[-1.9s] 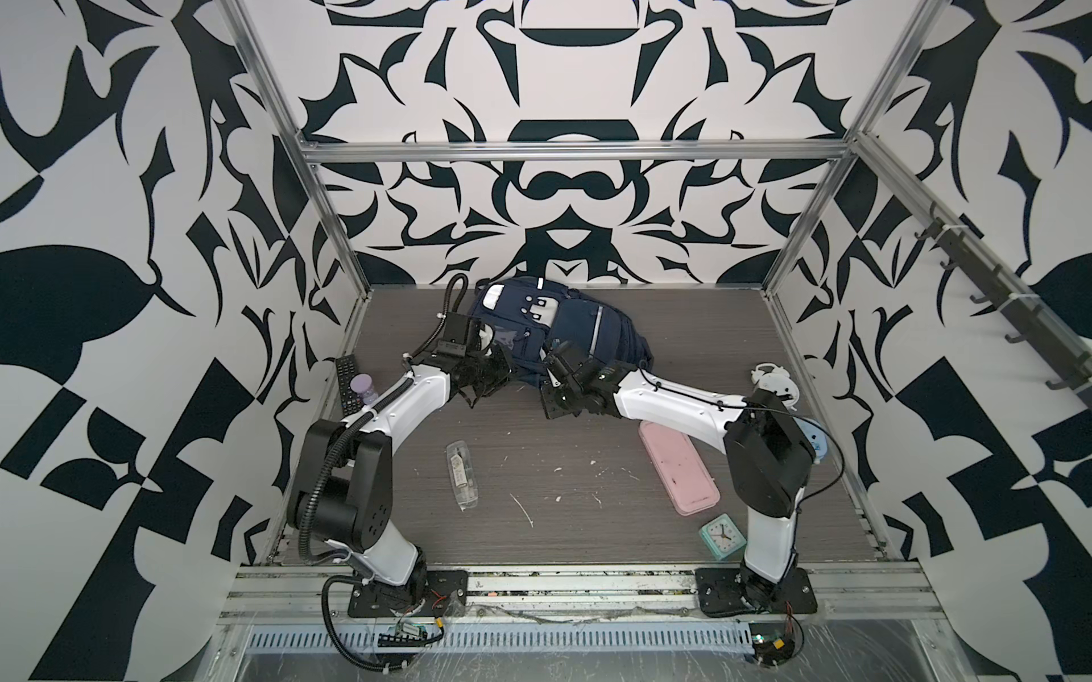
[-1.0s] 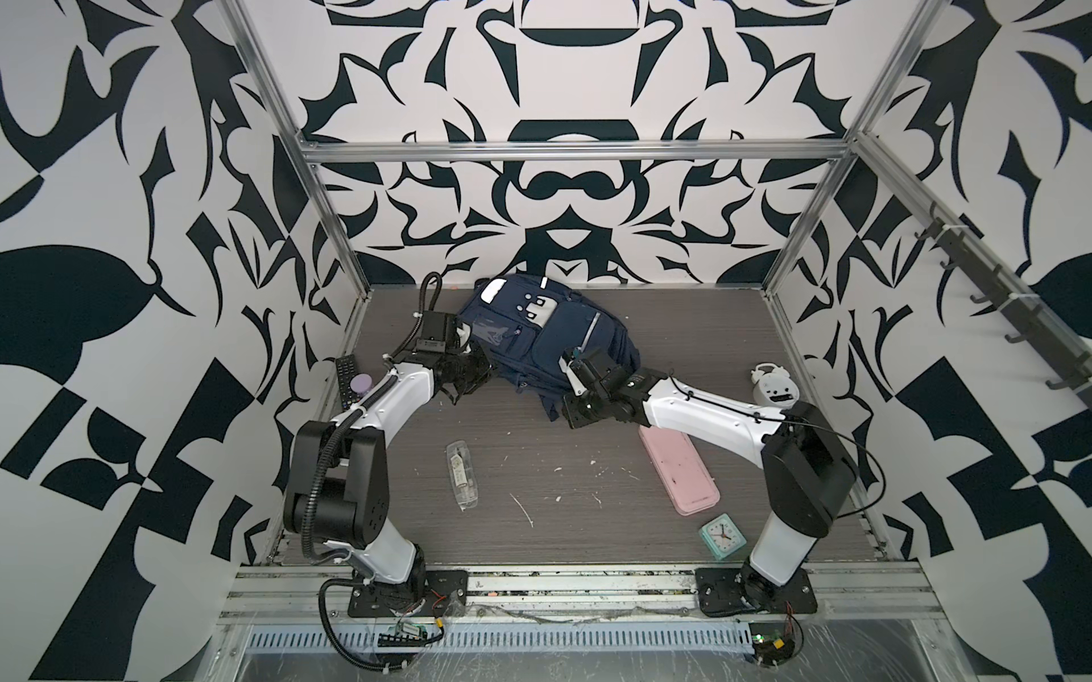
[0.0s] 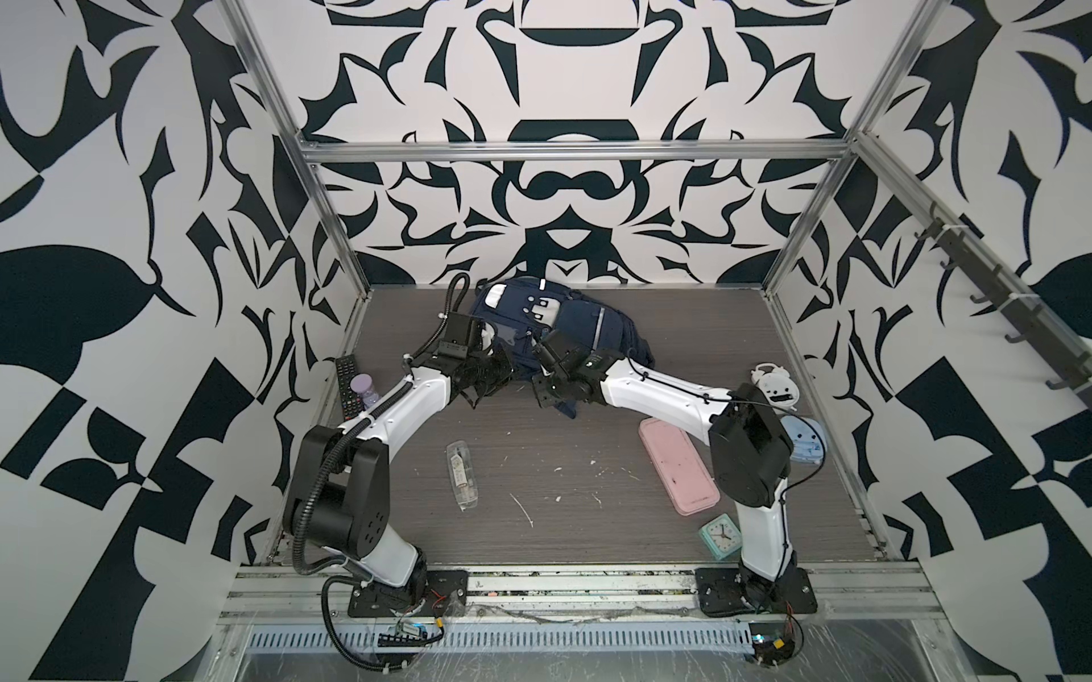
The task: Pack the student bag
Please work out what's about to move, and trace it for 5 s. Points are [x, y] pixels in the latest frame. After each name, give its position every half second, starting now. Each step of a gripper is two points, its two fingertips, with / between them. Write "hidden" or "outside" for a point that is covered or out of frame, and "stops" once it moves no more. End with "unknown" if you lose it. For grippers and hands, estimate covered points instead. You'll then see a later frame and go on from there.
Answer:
left gripper: [512, 363]/[508, 370] [513, 363]/[510, 370] [502, 363]/[499, 370] [497, 363]/[493, 370] [498, 363]/[495, 370] [497, 363]/[493, 370] [492, 360]/[488, 367] [493, 354]/[490, 361] [495, 347]/[491, 354] [501, 360]/[497, 367] [508, 378]/[503, 385]
right gripper: [532, 380]/[537, 389] [545, 386]/[552, 393] [574, 394]/[579, 402] [584, 394]/[588, 401] [558, 393]/[563, 400] [555, 391]/[560, 398] [565, 402]/[570, 408] [572, 406]/[578, 413] [580, 410]/[585, 417] [566, 410]/[571, 417] [547, 410]/[552, 417]

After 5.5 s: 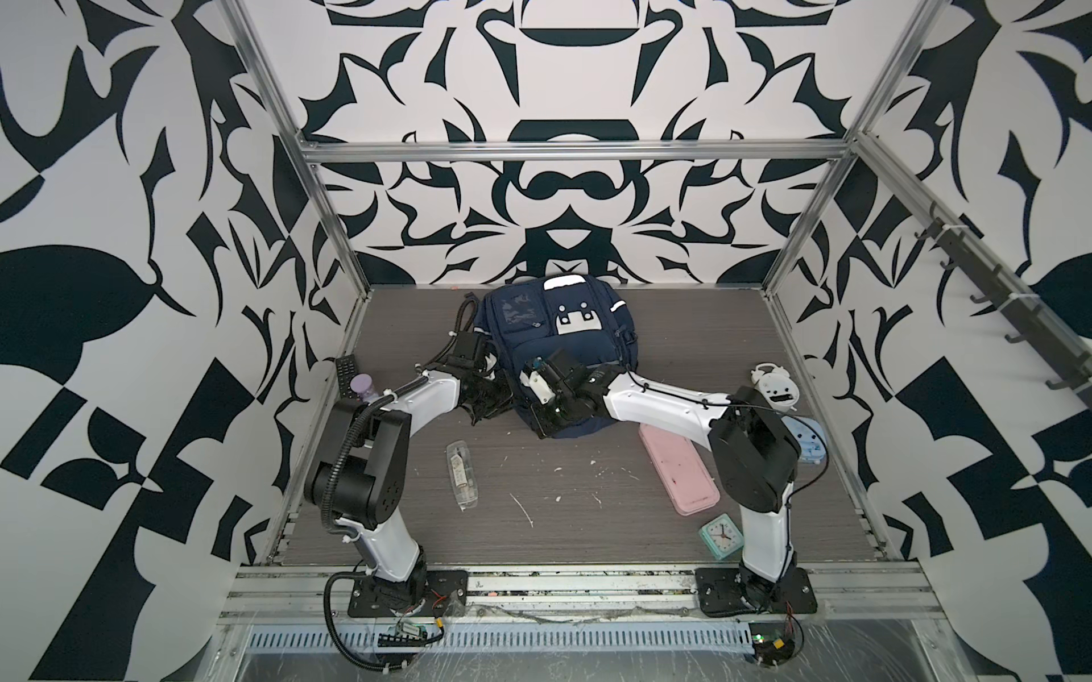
left gripper: [515, 396]/[510, 402] [507, 388]/[502, 395] [499, 373]/[494, 380] [507, 354]/[503, 361] [507, 377]/[502, 384] [512, 383]/[507, 391] [505, 382]/[500, 389] [496, 374]/[491, 381] [487, 364]/[483, 371] [478, 353]/[474, 362] [497, 380]/[492, 388]
right gripper: [527, 409]/[532, 416] [556, 414]/[561, 421] [592, 407]/[595, 414] [564, 411]/[569, 418] [533, 405]/[538, 412] [528, 406]/[533, 413] [539, 412]/[544, 418] [541, 413]/[546, 420] [542, 414]/[547, 420] [542, 414]/[548, 421] [533, 410]/[538, 417]

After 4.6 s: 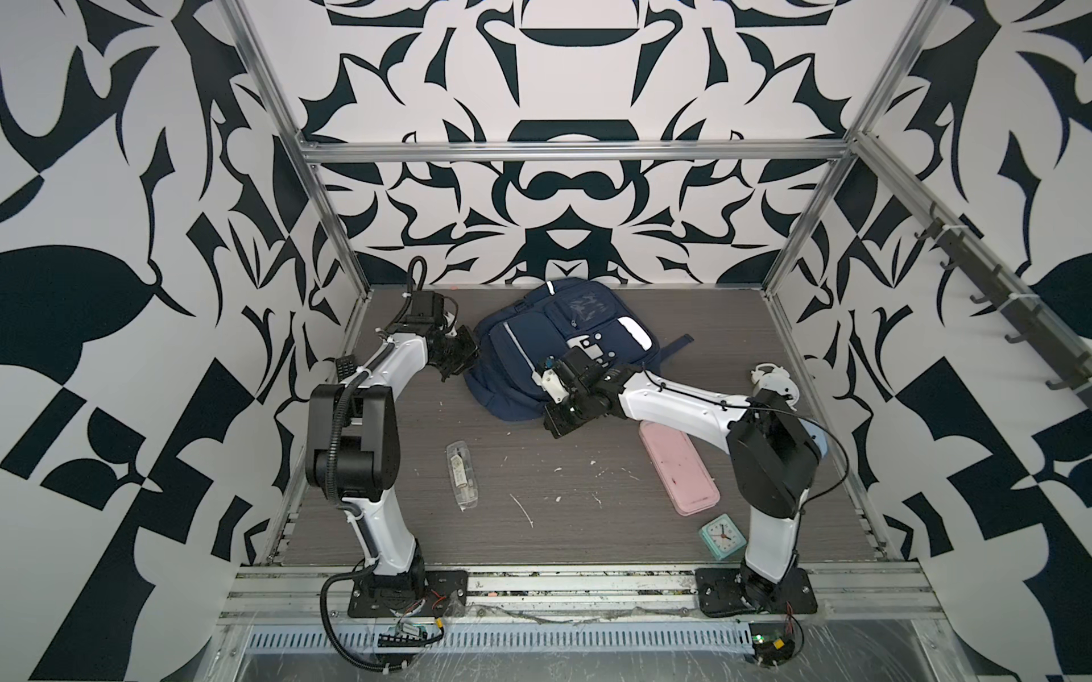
left gripper: [476, 351]/[473, 360] [502, 387]/[497, 396] [520, 401]/[514, 409] [510, 396]/[504, 404] [499, 392]/[494, 399] [499, 393]/[493, 400] [503, 401]/[497, 407] stops
right gripper: [543, 414]/[548, 421] [531, 409]/[536, 416] [532, 413]/[537, 419] [555, 411]/[560, 418] [578, 410]/[583, 417] [588, 405]/[593, 412] [580, 390]/[586, 397] [575, 387]/[580, 394] [581, 390]/[587, 397] [590, 395]/[595, 402] [592, 396]/[597, 403]

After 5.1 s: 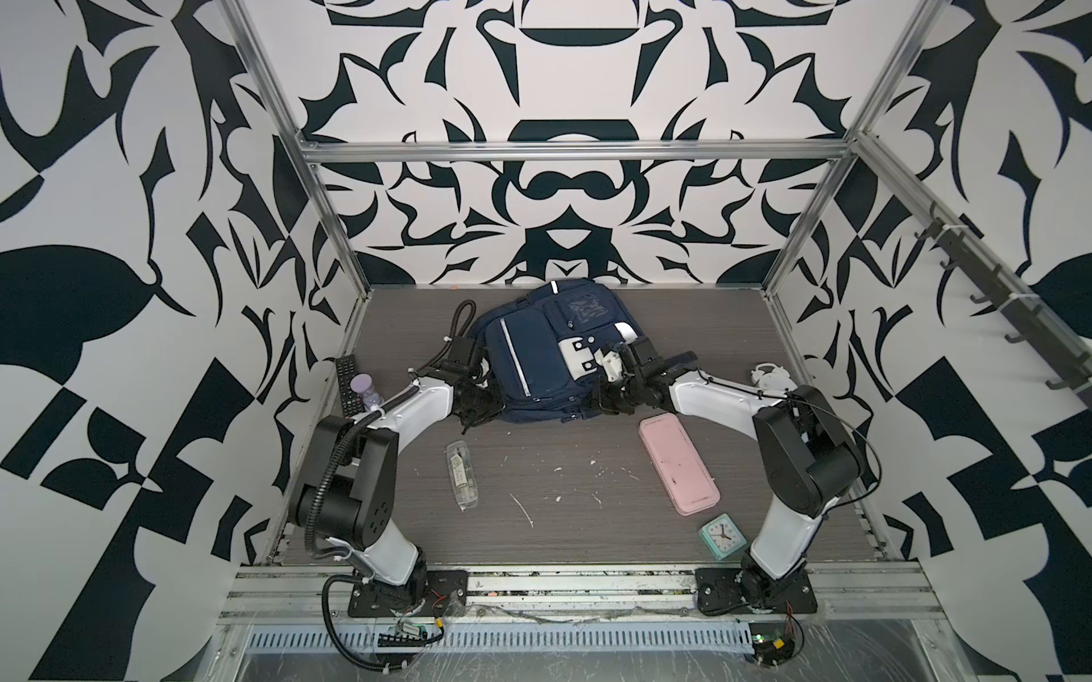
left gripper: [503, 402]/[498, 409] [505, 404]/[499, 410] [508, 405]/[503, 412] [512, 406]/[507, 413] [511, 385]/[506, 392] [517, 376]/[512, 383] [522, 370]/[517, 377] [530, 363]/[525, 370] [535, 360]/[530, 367] [521, 354]/[516, 361] [506, 360]/[502, 367]
right gripper: [592, 396]/[597, 402] [587, 388]/[592, 395] [567, 391]/[572, 398] [547, 395]/[553, 401] [555, 391]/[561, 398] [571, 385]/[576, 392] [578, 383]/[583, 390] [574, 384]/[579, 390] [546, 378]/[551, 385] [551, 385]/[557, 392] [558, 391]/[563, 398]

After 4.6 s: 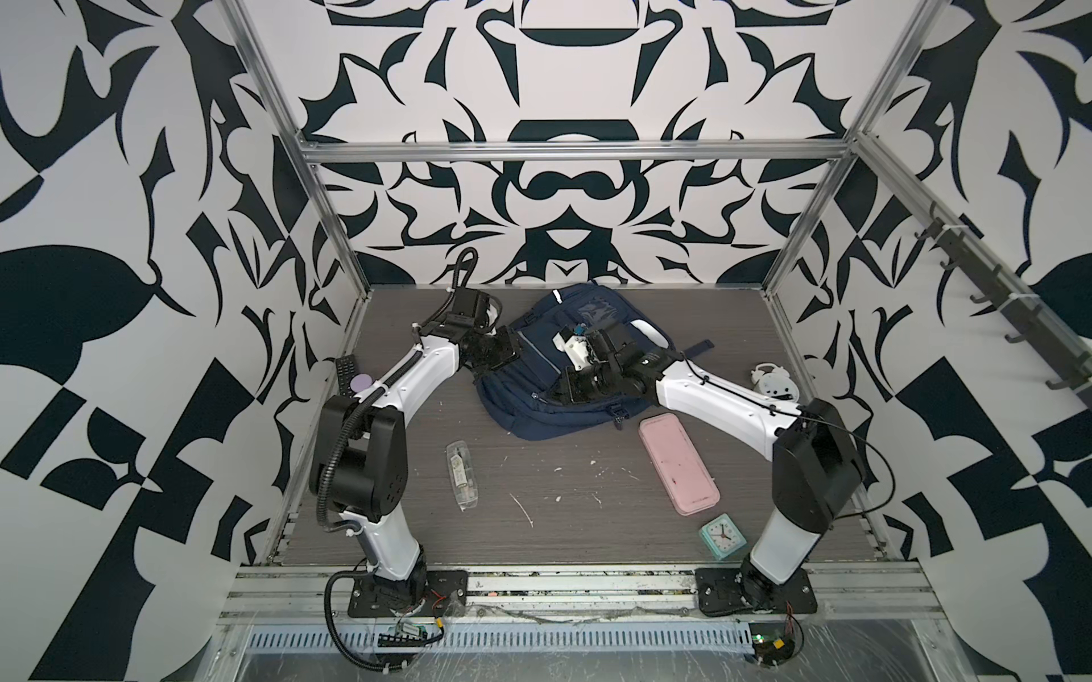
navy blue backpack: [570, 361] [561, 365] [551, 369] [545, 367] [547, 364] [548, 363] [542, 363] [550, 351] stops
left gripper: [517, 353]/[512, 360] [503, 361]/[499, 368] [490, 370]/[486, 377] [486, 377]/[482, 384] [489, 373]/[486, 380] [490, 372]/[486, 379] [485, 373]/[482, 379] [515, 385]/[511, 392] [534, 382]/[529, 388] [542, 380]/[537, 387] [549, 379]/[544, 385]
right gripper: [555, 387]/[560, 394] [559, 392]/[564, 399] [563, 397]/[568, 404] [570, 396]/[575, 403] [566, 394]/[571, 401] [533, 387]/[538, 394] [541, 377]/[546, 384] [584, 361]/[587, 368] [597, 367]/[600, 374] [593, 379]/[598, 386] [590, 390]/[595, 397]

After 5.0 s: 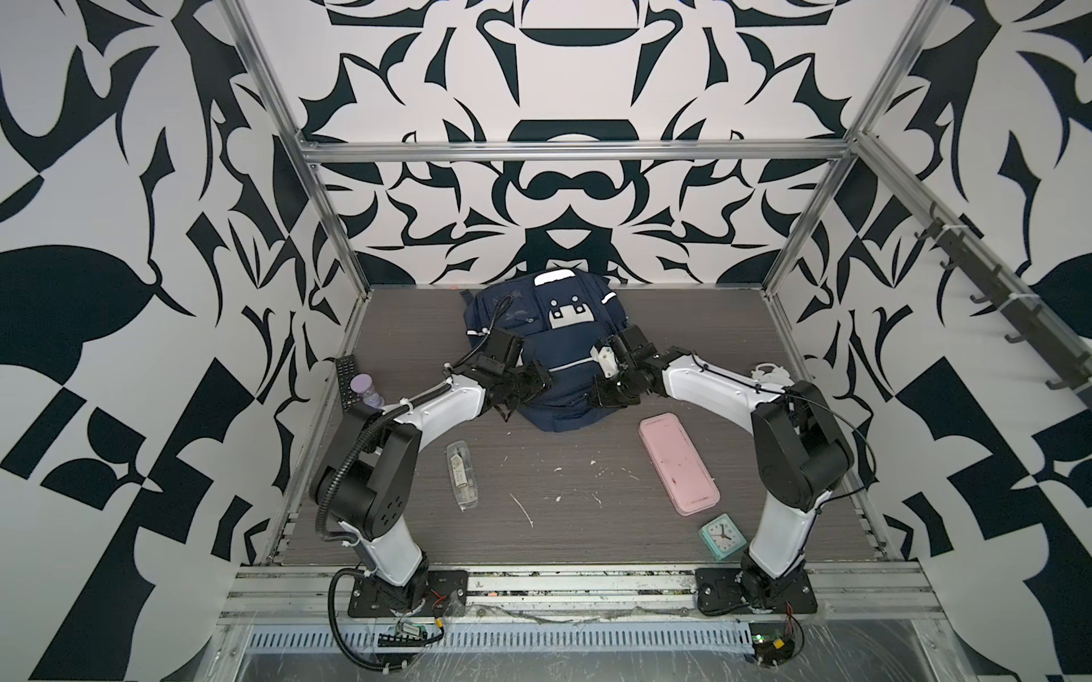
left gripper: [549, 379]/[544, 385] [544, 377]/[539, 384] [538, 376]/[533, 382] [535, 370]/[530, 377] [534, 363]/[529, 370] [534, 355]/[530, 362] [535, 346]/[531, 353] stops
right gripper: [590, 390]/[595, 397] [592, 391]/[597, 398] [593, 392]/[598, 399] [595, 388]/[600, 395] [597, 382]/[602, 389] [597, 381]/[602, 387] [596, 372]/[601, 379] [594, 365]/[598, 372] [589, 368]/[592, 375] [592, 376]/[595, 383] [599, 375]/[602, 382]

